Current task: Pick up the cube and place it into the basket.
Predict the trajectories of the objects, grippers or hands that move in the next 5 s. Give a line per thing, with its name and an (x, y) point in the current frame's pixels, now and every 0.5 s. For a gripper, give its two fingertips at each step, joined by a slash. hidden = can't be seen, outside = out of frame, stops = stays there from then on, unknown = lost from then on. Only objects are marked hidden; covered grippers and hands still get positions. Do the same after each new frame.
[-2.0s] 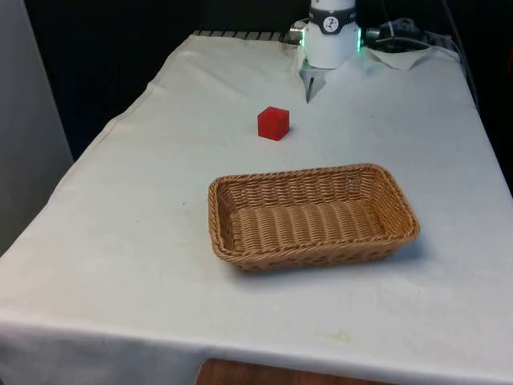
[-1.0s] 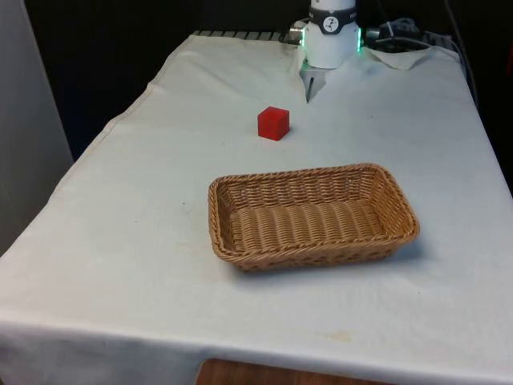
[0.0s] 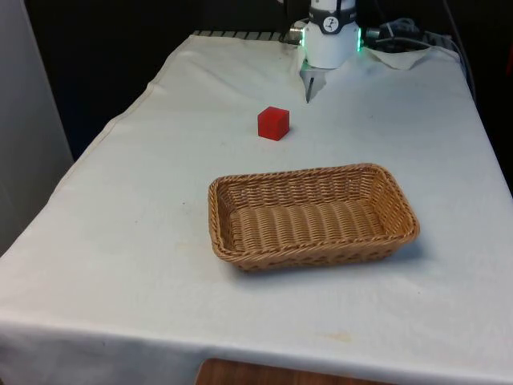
black two-finger gripper: (285, 14)/(338, 14) (287, 33)/(338, 34) (284, 50)/(333, 53) (277, 66)/(323, 71) (263, 80)/(307, 87) (249, 94)/(290, 104) (243, 105)/(282, 115) (242, 109)/(279, 117) (243, 101)/(281, 113) (248, 107)/(284, 120) (244, 115)/(278, 131)

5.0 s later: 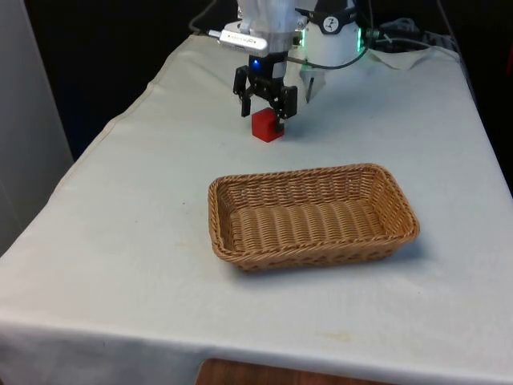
red cube: (268, 124) (263, 123) (261, 117) (256, 105) (249, 100) (243, 103) (238, 111) (242, 122) (261, 143) (282, 167) (294, 185)
black two-finger gripper: (244, 115)/(278, 131) (254, 118)/(271, 133) (252, 113)/(269, 128) (247, 101)/(266, 116) (239, 96)/(259, 112) (233, 98)/(253, 116) (228, 106)/(249, 124) (230, 118)/(253, 137) (248, 138)/(273, 158) (268, 163)/(295, 183) (280, 183)/(307, 201)

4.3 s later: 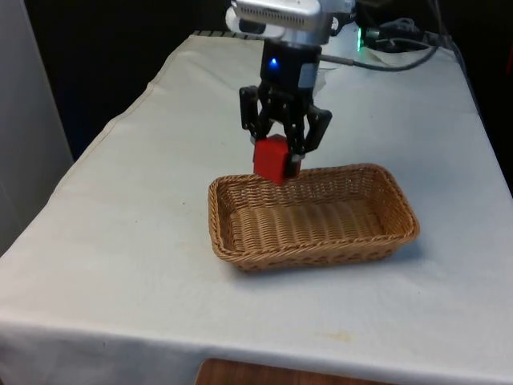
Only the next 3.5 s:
red cube: (277, 160) (289, 178) (301, 196) (313, 214) stops
black two-finger gripper: (264, 156)/(290, 176) (275, 175)/(302, 194) (287, 194)/(315, 212) (298, 213)/(327, 230) (297, 213)/(327, 230) (293, 210)/(331, 230) (287, 196)/(338, 219) (287, 172)/(339, 194)

